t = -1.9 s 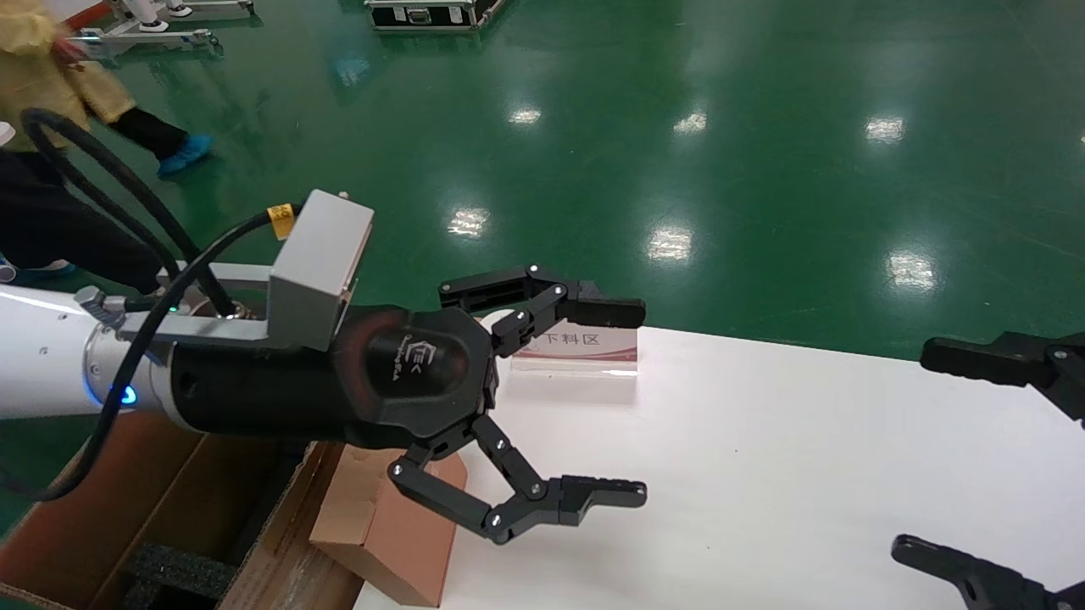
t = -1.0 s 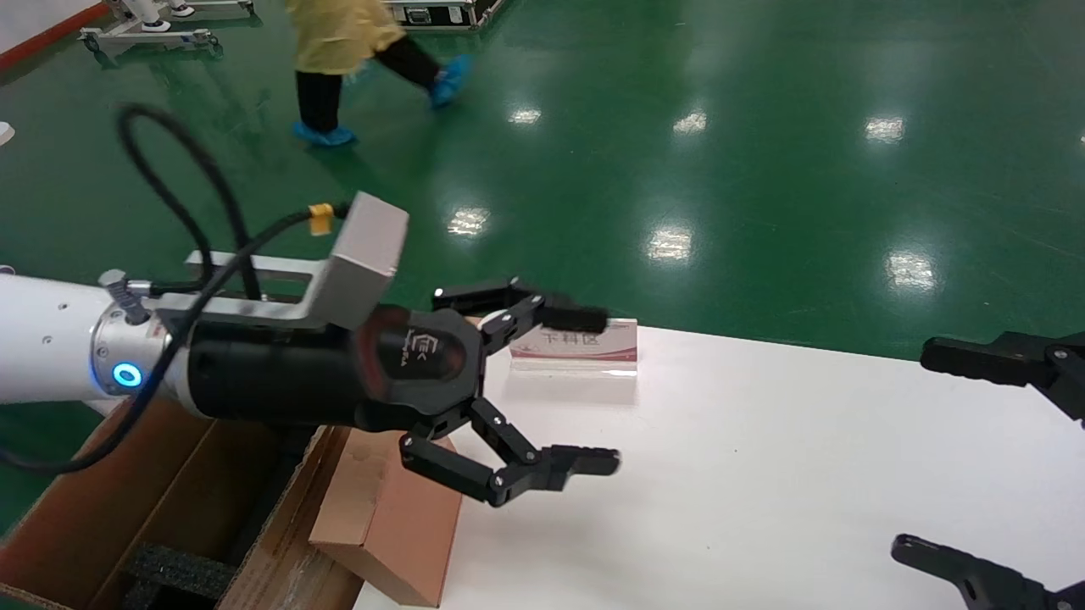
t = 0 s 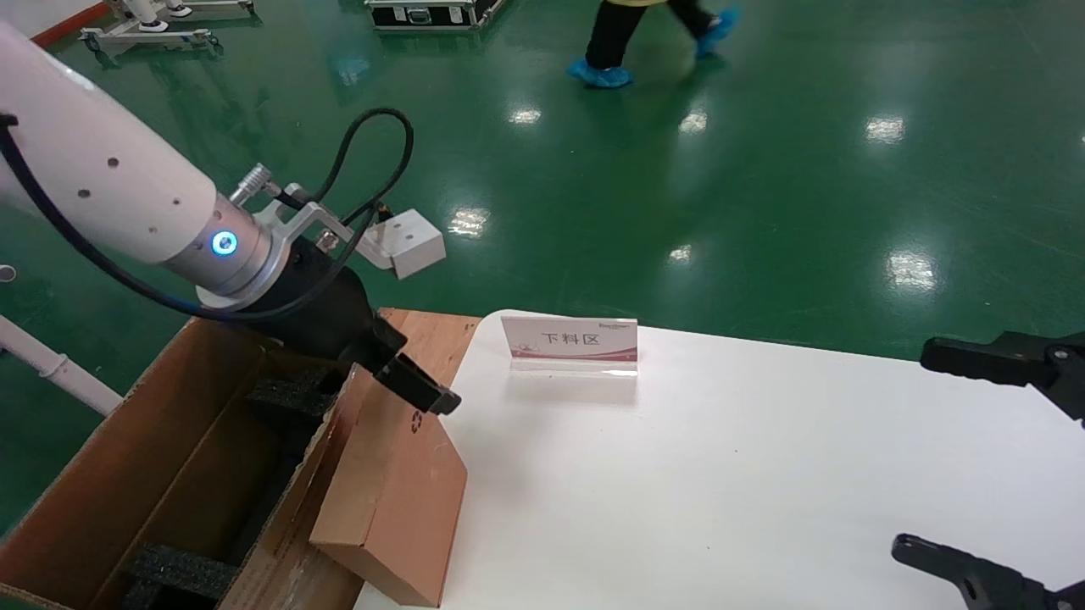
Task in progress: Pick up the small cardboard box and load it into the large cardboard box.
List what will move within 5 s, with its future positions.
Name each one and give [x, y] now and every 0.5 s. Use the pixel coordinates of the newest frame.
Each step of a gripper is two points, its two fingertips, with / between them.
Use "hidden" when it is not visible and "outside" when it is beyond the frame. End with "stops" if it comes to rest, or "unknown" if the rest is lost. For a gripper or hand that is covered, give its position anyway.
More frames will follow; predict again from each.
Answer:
small cardboard box: [392, 491] [392, 491] [392, 491] [392, 491] [392, 491] [391, 481] [387, 432] [368, 303] [267, 227] [171, 335] [161, 413]
left gripper: [424, 368]/[456, 403] [378, 396]/[424, 429] [363, 432]/[417, 458] [364, 439]/[414, 462] [365, 445]/[411, 465] [365, 442]/[407, 458] [361, 397]/[401, 409] [334, 269]/[372, 280] [238, 193]/[273, 202] [148, 298]/[182, 309] [145, 369]/[179, 382]
right gripper: [924, 354]/[895, 547] [924, 354]/[895, 547] [923, 355]/[894, 546] [917, 358]/[889, 537] [910, 362]/[884, 529] [902, 370]/[879, 513] [885, 400]/[873, 470] [875, 423]/[871, 438] [875, 425]/[871, 435] [875, 425]/[871, 435] [876, 414]/[870, 445]

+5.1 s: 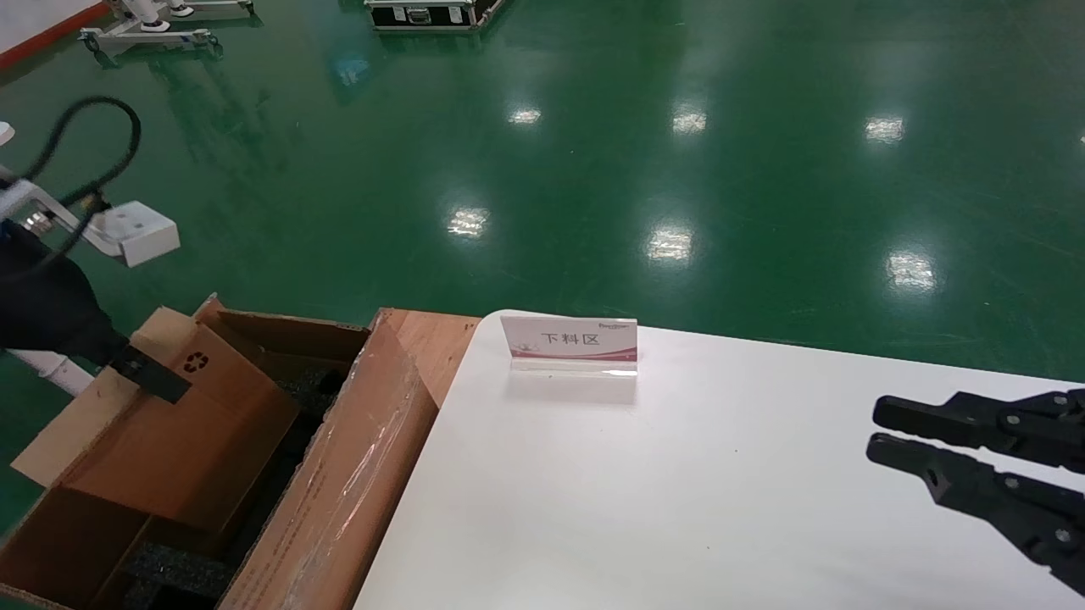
small cardboard box: [163, 425] [159, 437] [154, 449] [156, 457] [158, 465] [160, 472] [163, 474] [176, 480] [206, 488] [236, 496] [247, 500]
left gripper: [149, 380]/[183, 393] [147, 386]/[181, 401] [144, 393]/[180, 408] [147, 403]/[183, 417] [149, 412]/[187, 427] [150, 421]/[189, 435] [144, 424]/[184, 439] [161, 404]/[203, 424] [213, 352]/[256, 379] [264, 300]/[309, 333] [362, 303]/[402, 353]
right gripper: [876, 412]/[870, 447] [896, 385]/[878, 491] [916, 358]/[887, 535] [919, 356]/[890, 540] stops

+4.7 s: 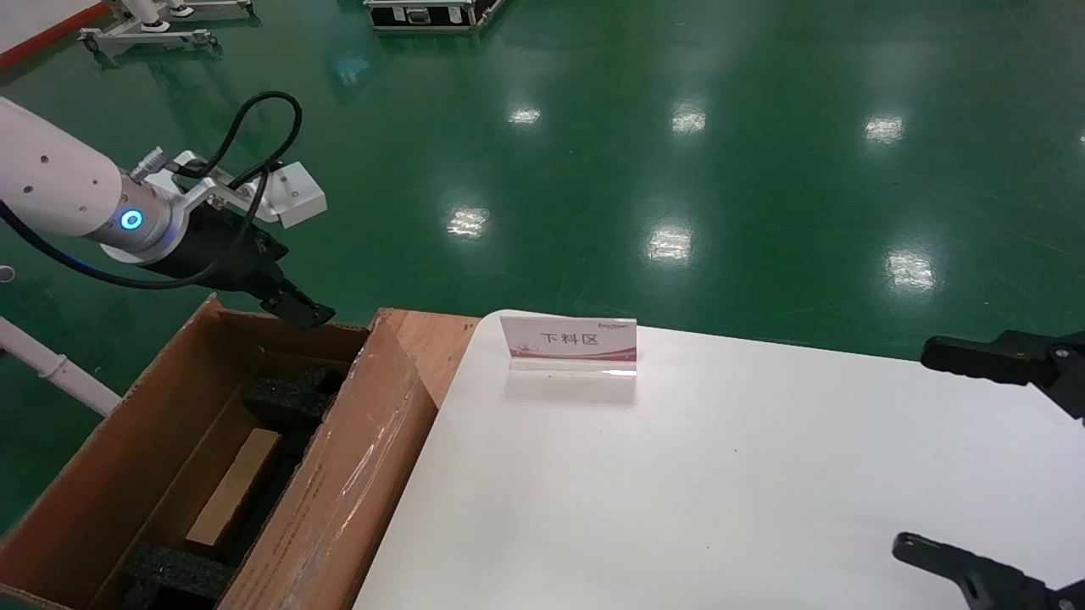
left gripper: [285, 280]/[331, 315] [413, 318]/[449, 378] [541, 357]/[568, 440] [602, 343]/[617, 470] [646, 317]/[649, 491] stops

